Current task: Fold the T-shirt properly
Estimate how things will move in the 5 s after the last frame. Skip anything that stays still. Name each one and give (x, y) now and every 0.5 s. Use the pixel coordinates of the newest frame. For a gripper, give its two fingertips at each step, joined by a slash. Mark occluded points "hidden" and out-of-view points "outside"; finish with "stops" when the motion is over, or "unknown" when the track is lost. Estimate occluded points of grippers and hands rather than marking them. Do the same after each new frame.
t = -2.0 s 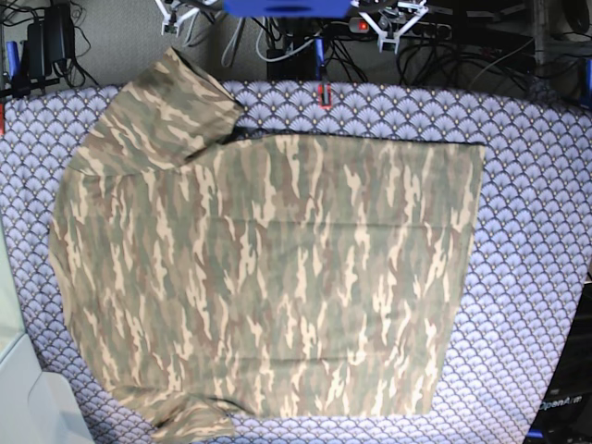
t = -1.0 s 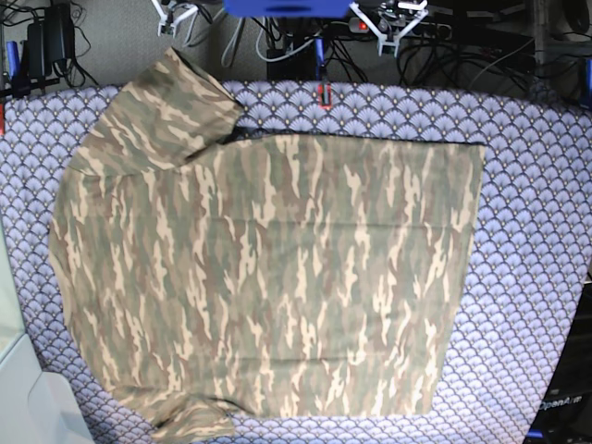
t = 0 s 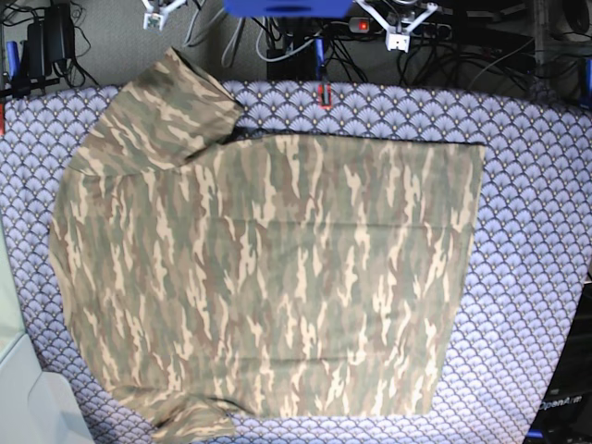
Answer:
robot's left gripper: (381, 22)/(381, 22) (386, 28)/(386, 28) (418, 64)/(418, 64) (433, 107)/(433, 107) (447, 124)/(421, 121) (447, 122)/(421, 119) (447, 122)/(421, 119) (447, 122)/(421, 119) (447, 122)/(421, 119) (447, 122)/(421, 119) (448, 135)/(422, 133)
robot's right gripper: (180, 3)/(176, 2) (167, 9)/(162, 8) (148, 40)/(143, 40) (131, 89)/(121, 89) (97, 114)/(79, 116) (106, 106)/(90, 105) (109, 111)/(93, 110) (121, 115)/(105, 115) (129, 120)/(114, 119) (124, 119)/(119, 119) (123, 119)/(121, 118)

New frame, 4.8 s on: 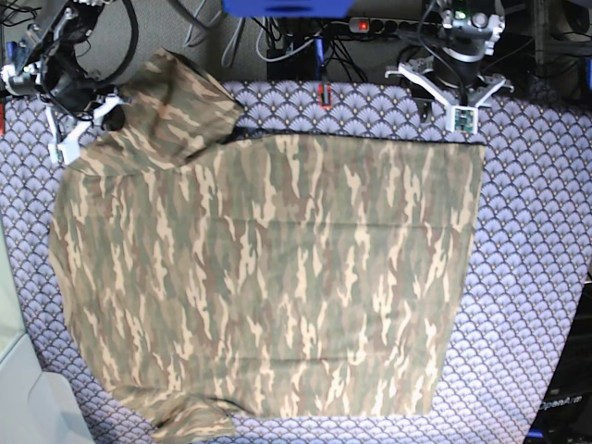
robot's left gripper: (447, 122)/(421, 119) (477, 155)/(451, 156) (486, 148)/(453, 157) (497, 154)/(467, 167) (478, 155)/(446, 166) (459, 162)/(457, 162) (463, 146)/(462, 147) (466, 144)/(465, 145) stops
robot's right gripper: (123, 119)/(121, 119) (123, 118)/(121, 118) (122, 119)/(120, 118) (122, 118)/(119, 118) (122, 118)/(119, 118) (114, 118)/(111, 118) (92, 110)/(90, 110) (110, 98)/(107, 99) (108, 114)/(85, 115) (122, 110)/(102, 109) (133, 115)/(126, 114)

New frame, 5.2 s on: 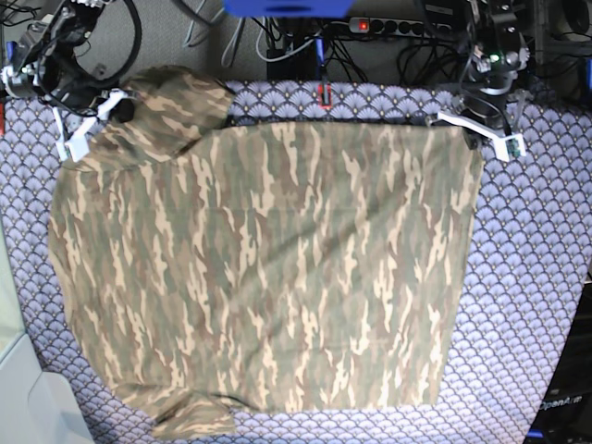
camouflage T-shirt: (256, 253) (255, 248) (258, 237) (258, 232) (254, 241) (252, 270) (253, 285) stops
robot's left gripper: (470, 146)/(469, 146) (475, 143)/(474, 143) (485, 130)/(483, 130) (488, 124)/(486, 124) (485, 167)/(484, 168) (480, 232)/(478, 233) (475, 247)/(473, 247) (475, 264)/(473, 264) (475, 267)/(473, 267) (495, 265)/(459, 269) (512, 233)/(477, 239)
robot's right gripper: (130, 113)/(129, 113) (110, 109)/(109, 109) (111, 90)/(109, 91) (99, 104)/(97, 105) (109, 142)/(107, 143) (106, 207)/(104, 207) (100, 245)/(98, 246) (118, 265)/(116, 266) (119, 269)/(116, 270) (125, 255)/(98, 268) (102, 244)/(73, 255)

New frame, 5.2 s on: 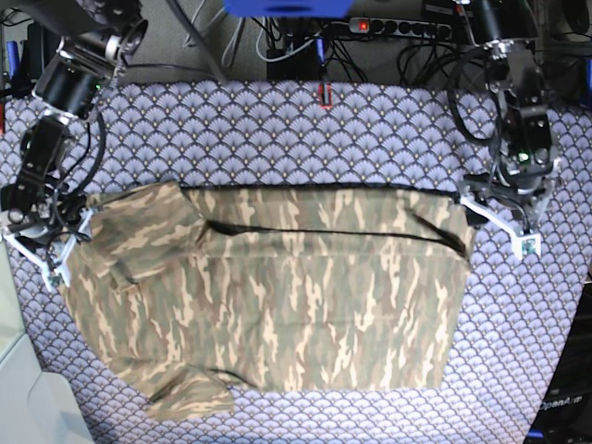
camouflage T-shirt: (253, 289) (253, 289) (253, 289) (253, 289) (253, 289) (253, 289) (254, 289) (253, 281) (255, 248) (257, 224) (258, 219)
robot's left gripper: (510, 220)/(475, 225) (508, 210)/(474, 216) (509, 210)/(475, 216) (507, 208)/(474, 214) (505, 221)/(472, 228) (490, 208)/(460, 217) (478, 215)/(447, 222) (460, 204)/(458, 205) (467, 180)/(465, 180) (481, 147)/(479, 147) (484, 136)/(476, 137)
robot's right gripper: (80, 235)/(51, 243) (75, 226)/(49, 231) (77, 225)/(51, 230) (84, 220)/(59, 224) (83, 219)/(67, 221) (84, 218)/(67, 220) (84, 216)/(68, 219) (80, 213)/(78, 213) (64, 157)/(62, 157) (69, 131)/(67, 131) (69, 124)/(67, 125)

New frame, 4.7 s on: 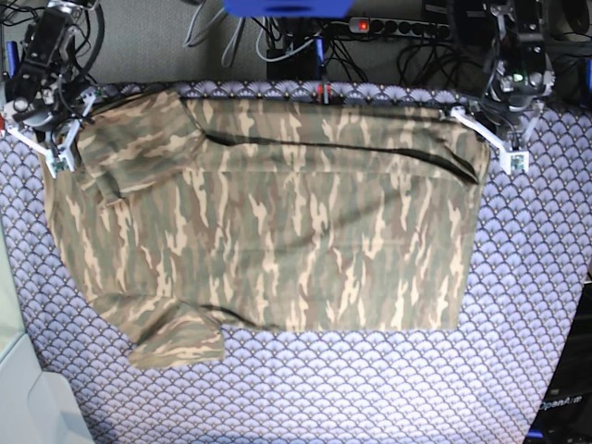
robot's left gripper: (480, 137)/(478, 137) (493, 136)/(464, 138) (505, 139)/(473, 139) (527, 136)/(495, 139) (528, 136)/(496, 139) (528, 136)/(496, 140) (527, 136)/(495, 140) (527, 140)/(495, 144) (528, 146)/(496, 150) stops
robot's right gripper: (69, 125)/(67, 126) (71, 122)/(52, 128) (28, 127)/(5, 127) (21, 139)/outside (61, 146)/(35, 150) (74, 154)/(49, 158) (84, 158)/(59, 163) (98, 154)/(74, 159) (92, 155)/(82, 157) (90, 192)/(89, 192) (104, 239)/(102, 240)

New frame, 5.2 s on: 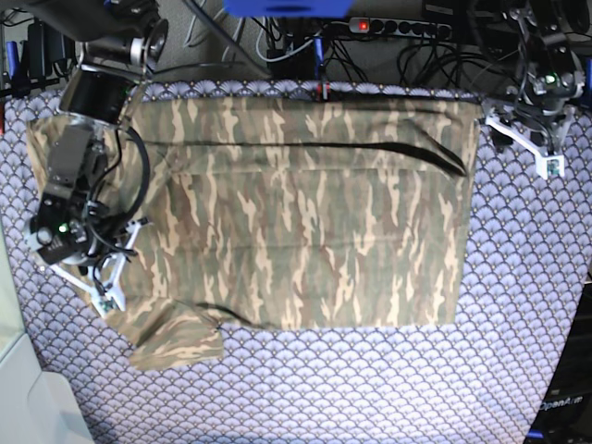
robot's left gripper: (528, 144)/(496, 148) (530, 148)/(498, 151) (530, 143)/(497, 146) (558, 170)/(525, 176) (561, 292)/(530, 300) (507, 302)/(477, 307) (478, 303)/(450, 309) (451, 305)/(422, 312) (460, 304)/(431, 311) (455, 296)/(426, 303) (436, 298)/(435, 299)
robot's right gripper: (116, 252)/(115, 253) (119, 273)/(118, 273) (136, 246)/(114, 254) (110, 283)/(85, 292) (124, 323)/(100, 332) (125, 334)/(102, 342) (133, 312)/(111, 321) (133, 299)/(111, 308) stops

